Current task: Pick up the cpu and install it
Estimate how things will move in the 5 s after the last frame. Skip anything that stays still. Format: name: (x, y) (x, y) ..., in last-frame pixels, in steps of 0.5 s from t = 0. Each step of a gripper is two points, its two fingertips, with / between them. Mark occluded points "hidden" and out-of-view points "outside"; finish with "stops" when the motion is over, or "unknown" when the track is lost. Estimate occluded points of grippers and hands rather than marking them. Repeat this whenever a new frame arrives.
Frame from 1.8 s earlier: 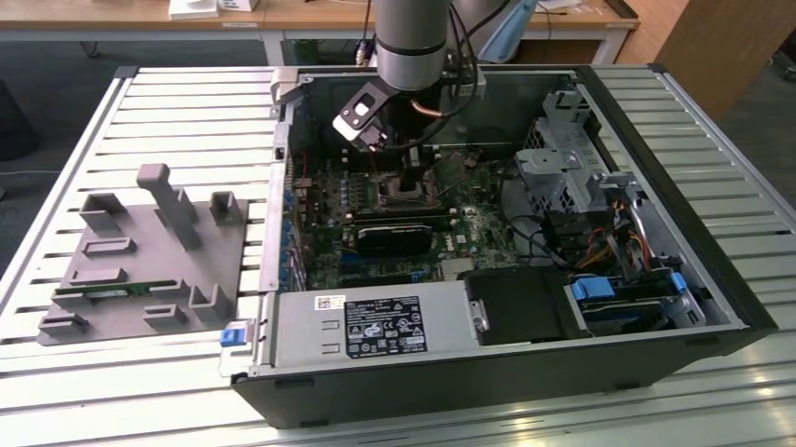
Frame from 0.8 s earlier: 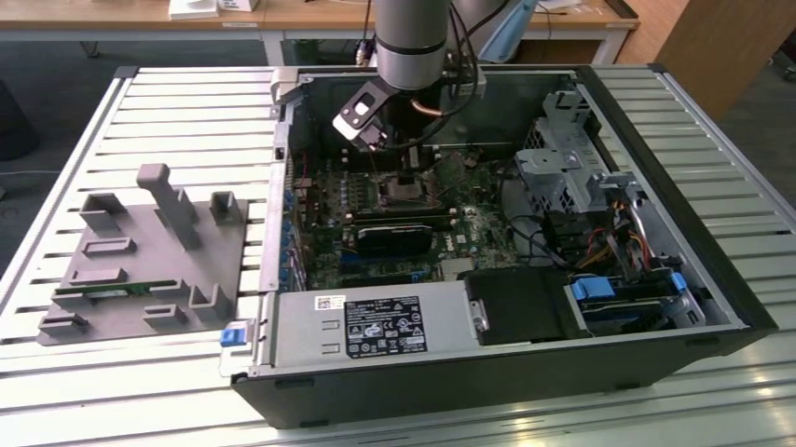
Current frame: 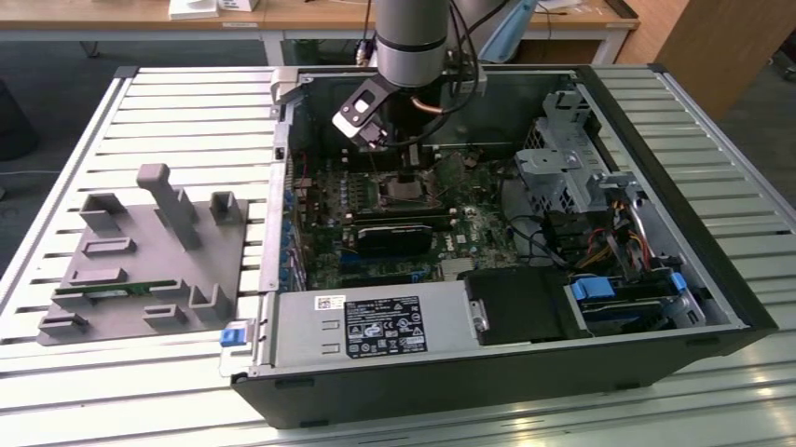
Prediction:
gripper: (406, 186)/(406, 185) (406, 184)/(406, 184) (406, 183)/(406, 183) (406, 182)/(406, 181) (406, 181)/(406, 180) (406, 180)/(406, 179) (406, 178)/(406, 177) (407, 176)/(406, 175) (407, 172)/(407, 172) (407, 167)/(407, 166) (408, 162)/(408, 162)

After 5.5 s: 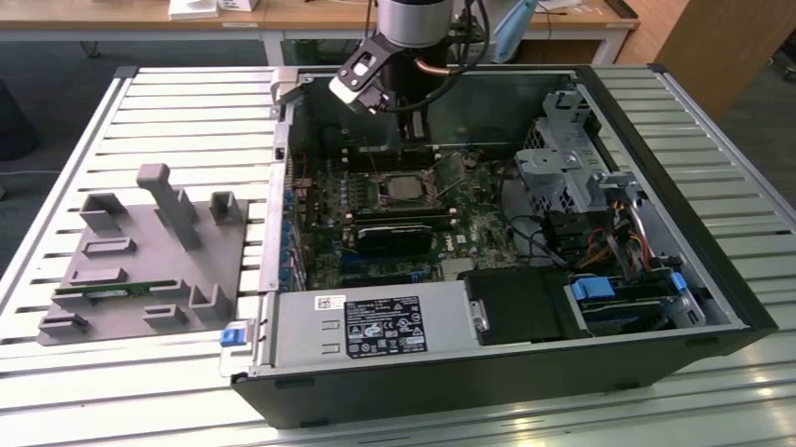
gripper: (408, 165)/(408, 164) (410, 165)/(410, 164) (415, 165)/(415, 164) (417, 162)/(417, 162) (420, 161)/(420, 160) (429, 160)/(429, 159) (435, 161)/(435, 160) (441, 162)/(441, 161) (447, 163)/(446, 162) stops

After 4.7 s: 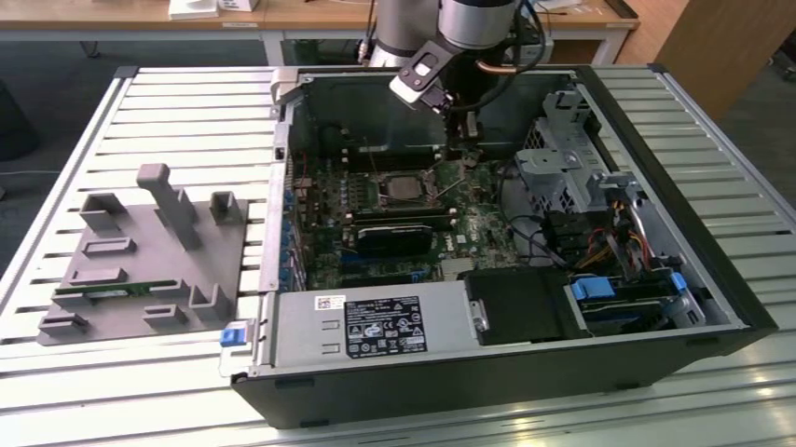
gripper: (451, 164)/(451, 163) (453, 163)/(453, 163) (457, 163)/(457, 162) (462, 162)/(462, 162) (468, 162)/(468, 161) (471, 162)/(471, 162) (473, 164)/(473, 163) (473, 168)/(473, 167) (472, 170)/(472, 169) (470, 170)/(470, 169) (466, 169)/(465, 169)

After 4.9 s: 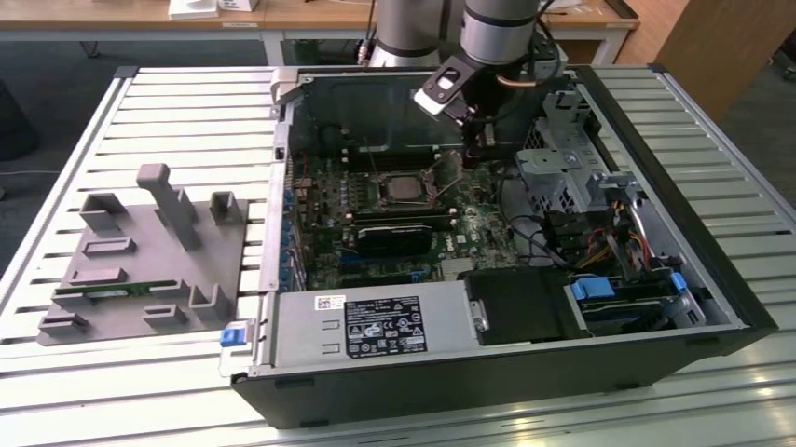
metal CPU socket cover: (445, 173) (442, 172) (438, 170) (435, 169) (432, 169) (429, 169) (427, 169) (423, 170) (420, 171) (415, 173) (412, 177)
gripper: (467, 169)/(466, 169) (461, 169)/(461, 169) (456, 170)/(456, 169) (450, 170)/(450, 169) (444, 170)/(444, 170) (440, 170)/(440, 170) (436, 171)/(436, 170) (432, 172)/(432, 171) (425, 174)/(425, 174) (417, 176)/(417, 175) (411, 179)/(411, 178)

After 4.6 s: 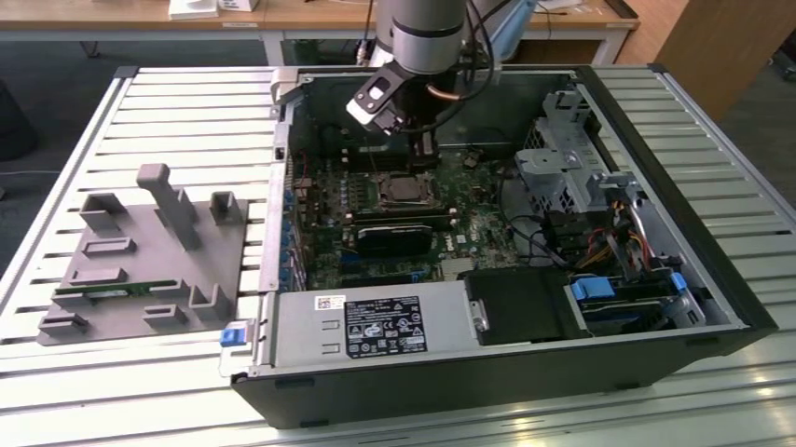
metal CPU socket cover: (414, 174) (411, 177) (408, 181) (405, 185) stops
gripper: (416, 177)/(416, 176) (409, 179)/(409, 179) (405, 182)/(404, 181) (400, 184)/(400, 183) (395, 186)/(395, 185) (392, 189)/(392, 188) (392, 191)/(392, 190) (394, 191)/(394, 190) (395, 187)/(395, 187) stops

